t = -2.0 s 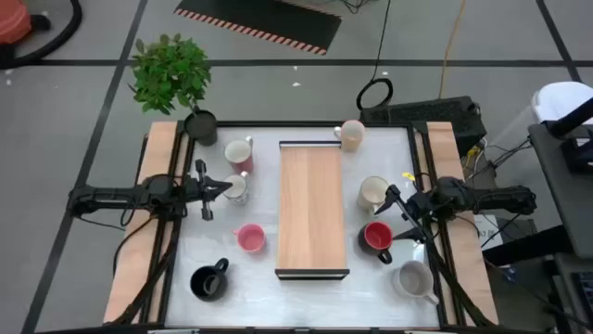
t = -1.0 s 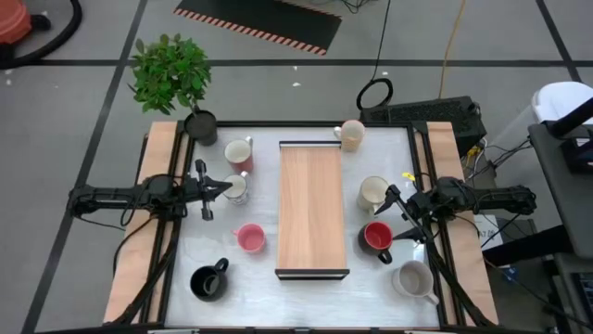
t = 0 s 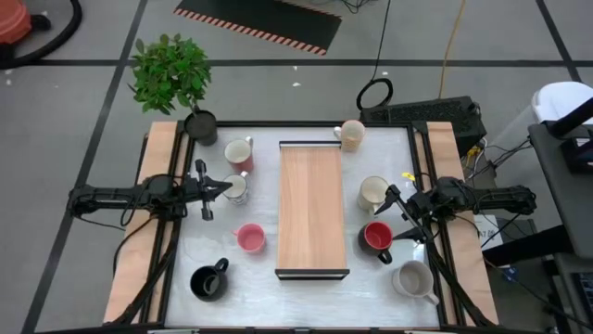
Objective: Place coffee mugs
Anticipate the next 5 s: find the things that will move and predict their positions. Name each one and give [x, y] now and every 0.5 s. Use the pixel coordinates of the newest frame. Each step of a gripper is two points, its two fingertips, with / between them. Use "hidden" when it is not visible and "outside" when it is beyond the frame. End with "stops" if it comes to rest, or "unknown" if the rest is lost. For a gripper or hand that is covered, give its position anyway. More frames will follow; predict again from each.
robot's left gripper: [233, 185]/[233, 186] [233, 185]/[233, 186] [233, 185]/[233, 186] [233, 185]/[233, 186] [231, 183]/[231, 184] [234, 173]/[234, 174] [239, 162]/[239, 163] [247, 158]/[248, 159] [255, 161]/[255, 162] stops
robot's right gripper: [392, 239]/[376, 216] [392, 239]/[376, 216] [392, 239]/[376, 216] [392, 239]/[376, 216] [392, 239]/[376, 216] [392, 239]/[376, 216] [392, 239]/[376, 215] [389, 233]/[374, 211] [399, 228]/[380, 206] [404, 216]/[385, 194] [394, 200]/[380, 175]

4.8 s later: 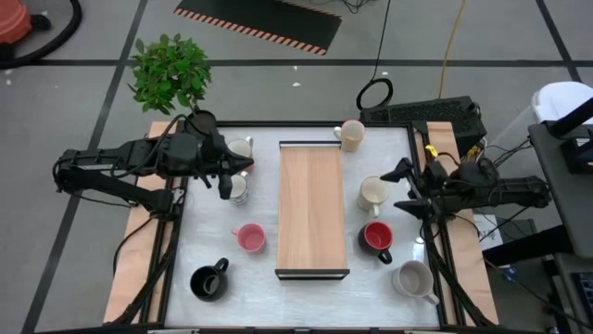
robot's left gripper: [254, 161]/[255, 162] [254, 161]/[254, 163] [254, 161]/[254, 162] [254, 161]/[254, 162] [253, 156]/[254, 157] [253, 151]/[253, 152] [258, 165]/[258, 167] [254, 212]/[253, 232] [247, 243]/[240, 263] [246, 241]/[243, 254] [248, 244]/[245, 253]
robot's right gripper: [393, 204]/[380, 180] [399, 202]/[382, 176] [404, 212]/[383, 185] [394, 198]/[375, 176] [369, 181]/[361, 163] [355, 162]/[356, 143] [354, 144]/[354, 144] [354, 151]/[354, 151] stops

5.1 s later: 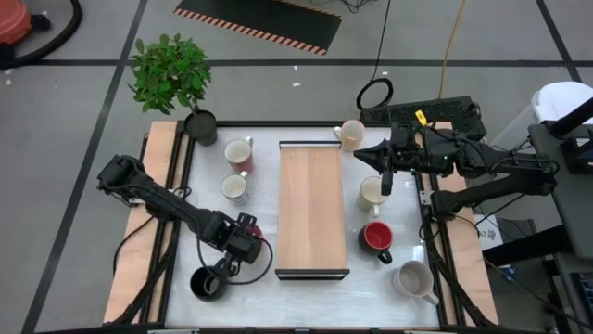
pink mug: [249, 238] [251, 228] hidden [257, 186] [262, 166] [271, 147] [284, 136] [291, 137] [294, 144] [296, 151] [295, 151]
robot's left gripper: [248, 245]/[245, 252] [249, 240]/[248, 242] [250, 220]/[250, 222] [252, 197]/[251, 199] [258, 176]/[258, 178] [268, 158]/[267, 159] [281, 140]/[281, 142] [287, 156]/[287, 157] [292, 163]/[292, 166] [294, 163]/[294, 165] [295, 158]/[293, 166]
robot's right gripper: [354, 154]/[354, 154] [355, 154]/[355, 154] [358, 150]/[358, 150] [360, 153]/[360, 153] [360, 156]/[360, 156] [362, 145]/[362, 145] [357, 141]/[357, 141] [360, 151]/[360, 151] [368, 150]/[368, 150] [377, 147]/[377, 147] [376, 146]/[376, 146]

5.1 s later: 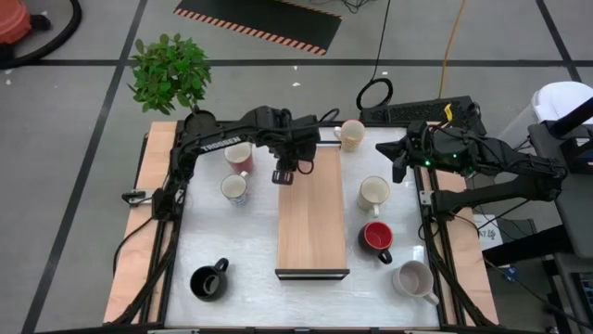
robot's left gripper: [295, 156]/[293, 165] [292, 156]/[291, 170] [283, 145]/[284, 160] [268, 141]/[272, 156] [251, 145]/[254, 160] [240, 170]/[245, 184] stops
robot's right gripper: [376, 146]/[376, 146] [378, 150]/[378, 150] [379, 155]/[379, 155] [370, 182]/[373, 178] [368, 203]/[372, 198] [372, 219]/[377, 213] [374, 216]/[379, 210] [374, 224]/[381, 220] [371, 215]/[384, 212] [370, 210]/[383, 208] [373, 209]/[377, 208]

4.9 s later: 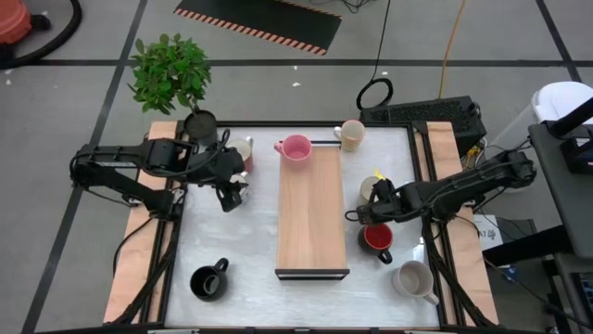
large cream mug: [372, 194] [370, 193] [369, 193] [375, 174] [371, 153] [352, 143] [338, 138] [331, 142] [326, 147] stops
robot's left gripper: [244, 171]/[248, 185] [248, 167]/[252, 181] [247, 164]/[252, 178] [245, 155]/[251, 168] [244, 151]/[251, 163] stops
robot's right gripper: [373, 210]/[379, 208] [374, 209]/[376, 208] [376, 205]/[378, 204] [386, 184]/[388, 184] [381, 162]/[383, 161] [357, 150]/[359, 148] [352, 147]/[353, 145] [346, 150]/[347, 148] [340, 154]/[341, 152] [341, 156]/[342, 154] [342, 151]/[344, 147]

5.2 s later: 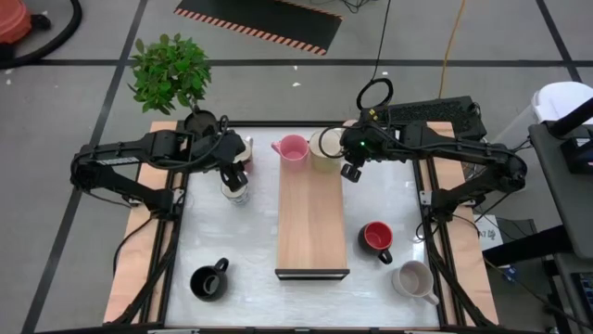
blue and white patterned mug: [235, 189] [235, 189] [235, 189] [235, 189] hidden hidden hidden hidden [258, 177] [262, 192] [269, 195]
robot's left gripper: [243, 147]/[250, 160] [242, 143]/[249, 156] [243, 150]/[250, 162] [239, 180]/[241, 193] [235, 192]/[233, 205] [234, 195]/[233, 207] [235, 201]/[235, 202] [246, 193]/[246, 195] [254, 191]/[254, 192] [254, 205]/[253, 206] [261, 208]/[260, 209]
robot's right gripper: [342, 151]/[345, 146] [343, 151]/[349, 140] [354, 145]/[362, 135] [356, 145]/[365, 136] [357, 153]/[365, 144] [361, 149]/[369, 138] [357, 148]/[364, 138] [348, 149]/[353, 141] [325, 165]/[328, 155] [298, 184]/[301, 174] [288, 191]/[289, 180]

